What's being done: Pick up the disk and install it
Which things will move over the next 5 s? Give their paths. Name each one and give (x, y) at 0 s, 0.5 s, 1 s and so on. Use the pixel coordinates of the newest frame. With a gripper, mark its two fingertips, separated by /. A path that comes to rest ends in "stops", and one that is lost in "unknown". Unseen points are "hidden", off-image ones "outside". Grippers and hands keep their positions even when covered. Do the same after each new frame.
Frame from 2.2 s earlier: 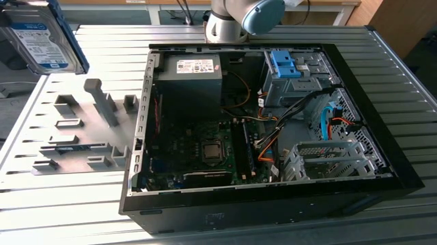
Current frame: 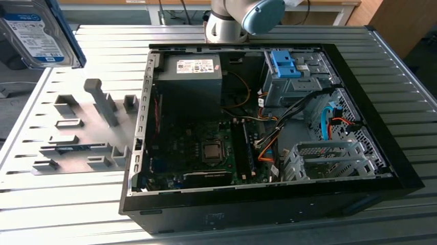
hard disk in blue caddy: (38, 32) (36, 30) (34, 27) (33, 25) (30, 21) (27, 15) (24, 10) (22, 6) stops
gripper: (12, 10)/(4, 18) (10, 8)/(2, 16) (9, 5)/(0, 13) (6, 2)/outside outside outside outside outside outside outside outside

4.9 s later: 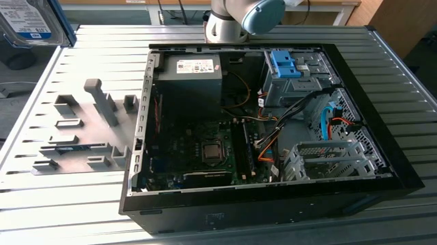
hard disk in blue caddy: (23, 5) (26, 5) (29, 5) (32, 5) (35, 5) (38, 5) (41, 5) (44, 5) (47, 5) (50, 5) (52, 5)

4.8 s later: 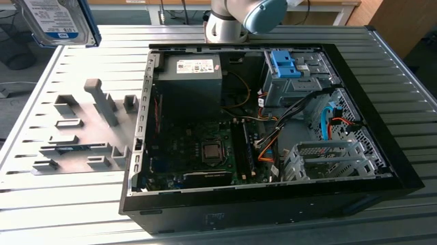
hard disk in blue caddy: (51, 5) (54, 5) (56, 5) (59, 5) (62, 5) (65, 5) (68, 5) (72, 5) (78, 5) (85, 5) (91, 5)

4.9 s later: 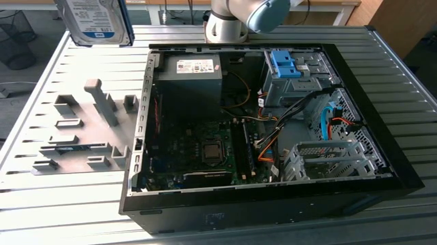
hard disk in blue caddy: (90, 5) (97, 5) (102, 5) (105, 5) (107, 5) (110, 6) (115, 6) (121, 7) (129, 7) (136, 7) (142, 7)

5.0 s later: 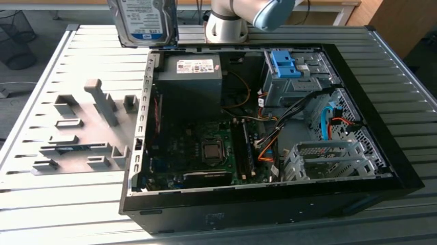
hard disk in blue caddy: (142, 7) (151, 7) (162, 7) (173, 7) (179, 7) (184, 7) (191, 7) (197, 7) (197, 11) (198, 14) (198, 17)

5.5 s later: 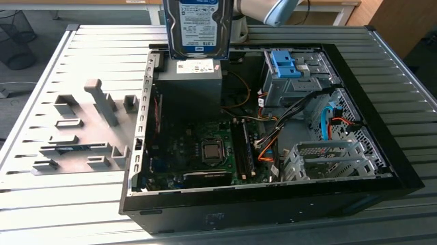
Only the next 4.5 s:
hard disk in blue caddy: (199, 20) (200, 22) (203, 24) (211, 24) (214, 24) (215, 27) (216, 30) (216, 33) (217, 36) (217, 38)
gripper: outside/(180, 1) outside/(181, 3) outside/(184, 5) outside/(192, 5) outside/(196, 5) outside/(197, 8) (197, 2)/(197, 11) (198, 6)/(198, 15) (199, 10)/(199, 19) (199, 10)/(199, 20)

